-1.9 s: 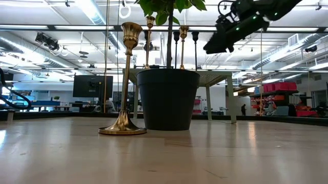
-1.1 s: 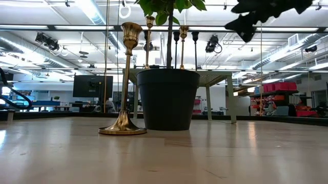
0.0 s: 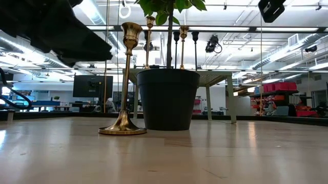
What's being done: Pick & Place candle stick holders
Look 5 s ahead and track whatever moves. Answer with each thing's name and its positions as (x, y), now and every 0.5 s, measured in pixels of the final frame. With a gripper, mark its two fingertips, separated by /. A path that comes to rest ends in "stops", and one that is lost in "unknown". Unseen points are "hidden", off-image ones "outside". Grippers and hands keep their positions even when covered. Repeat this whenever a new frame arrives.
brass candlestick holder: (125, 79) (125, 78) (125, 77) (126, 79) (125, 76) (134, 48) (151, 13) hidden hidden hidden hidden
robot's left gripper: (113, 58)/(112, 52) (132, 75)/(131, 71) (138, 76)/(137, 73) (139, 75)/(139, 74) (139, 75)/(139, 75) (143, 49)/(143, 49) outside outside outside outside outside

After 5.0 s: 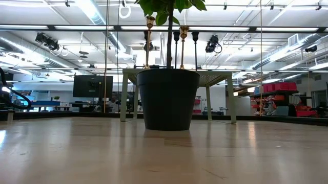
brass candlestick holder: hidden hidden hidden hidden hidden hidden (232, 14) (224, 31) (216, 44) (210, 49) (208, 51)
robot's right gripper: outside outside outside outside outside outside (228, 16)/(228, 16) (217, 36)/(217, 36) (214, 48)/(214, 48) (207, 56)/(207, 56) (204, 56)/(205, 57)

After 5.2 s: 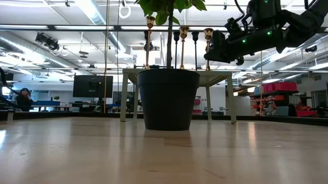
robot's left gripper: outside outside outside outside outside outside (125, 2)/outside (146, 41)/(144, 36) (122, 54)/(119, 49) (102, 57)/(99, 53) (82, 57)/(79, 54)
robot's right gripper: (203, 56)/(205, 57) (203, 53)/(206, 55) (208, 48)/(212, 51) (220, 31)/(221, 39) outside/(239, 7) outside outside (279, 16)/(275, 21) (260, 50)/(259, 52) (255, 56)/(254, 57) (254, 57)/(253, 58)

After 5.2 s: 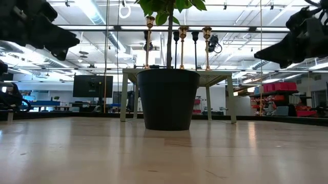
robot's left gripper: (80, 42)/(76, 38) (84, 48)/(81, 45) (87, 49)/(85, 46) (84, 47)/(81, 44) (85, 46)/(81, 43) (87, 48)/(84, 45) stops
robot's right gripper: (254, 55)/(254, 56) (256, 49)/(256, 50) (252, 53)/(252, 54) (256, 56)/(256, 56) (256, 63)/(255, 64) stops

